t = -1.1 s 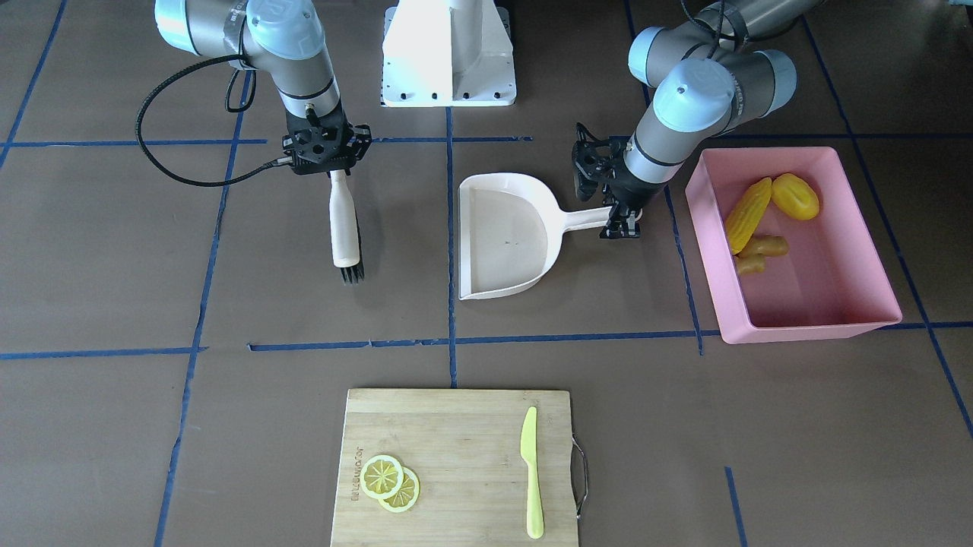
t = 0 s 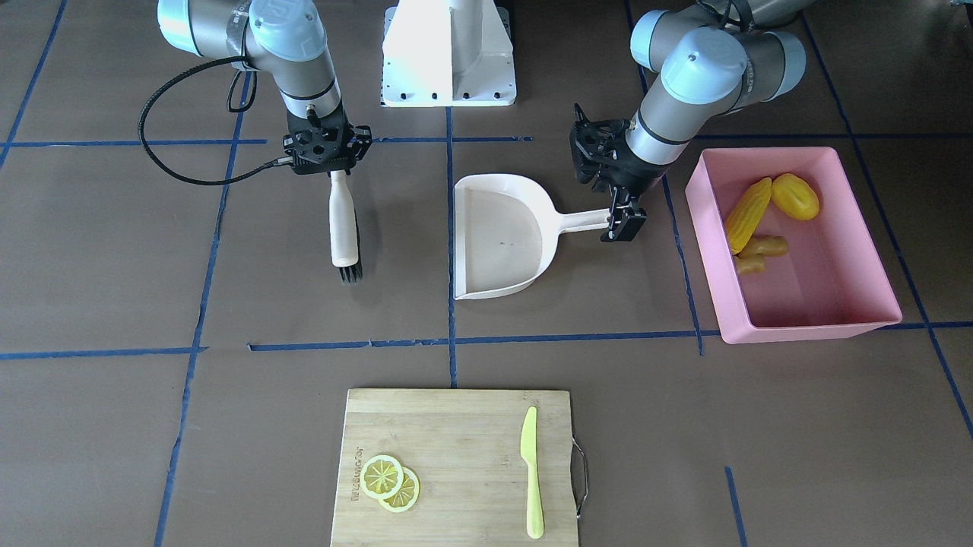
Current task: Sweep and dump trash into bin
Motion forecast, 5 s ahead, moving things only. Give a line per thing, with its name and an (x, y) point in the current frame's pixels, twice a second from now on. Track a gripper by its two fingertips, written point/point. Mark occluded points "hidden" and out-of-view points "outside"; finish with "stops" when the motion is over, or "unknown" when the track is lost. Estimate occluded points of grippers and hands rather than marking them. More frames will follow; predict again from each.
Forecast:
white brush with black bristles: (344, 222) (343, 222) (342, 222) (342, 223) (323, 232) (301, 240) (212, 237) (124, 235) (36, 232) stops
robot's left gripper: (606, 237)/(599, 192) (667, 248)/(644, 201) (826, 275)/(778, 233) outside/(962, 229) outside outside outside stops
robot's right gripper: (347, 169)/(333, 171) (347, 169)/(333, 171) (346, 170)/(332, 172) (345, 171)/(331, 172) (345, 172)/(330, 174) (310, 184)/(295, 186) (188, 185)/(171, 187) (106, 173)/(90, 174) (64, 178)/(48, 179) (51, 177)/(36, 178) (55, 182)/(39, 182)

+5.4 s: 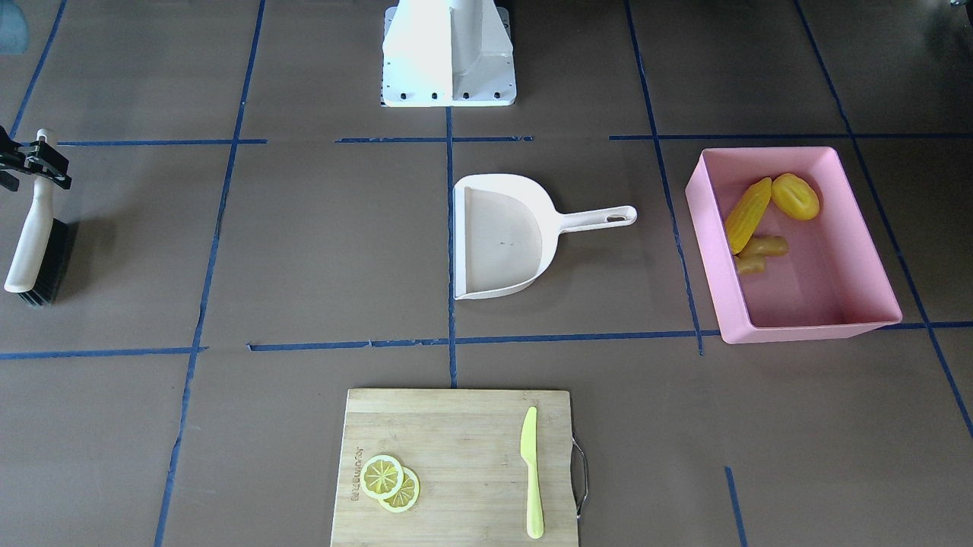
robot's right gripper: (66, 181)/(23, 182) (7, 170)/outside outside outside outside outside outside outside outside outside outside

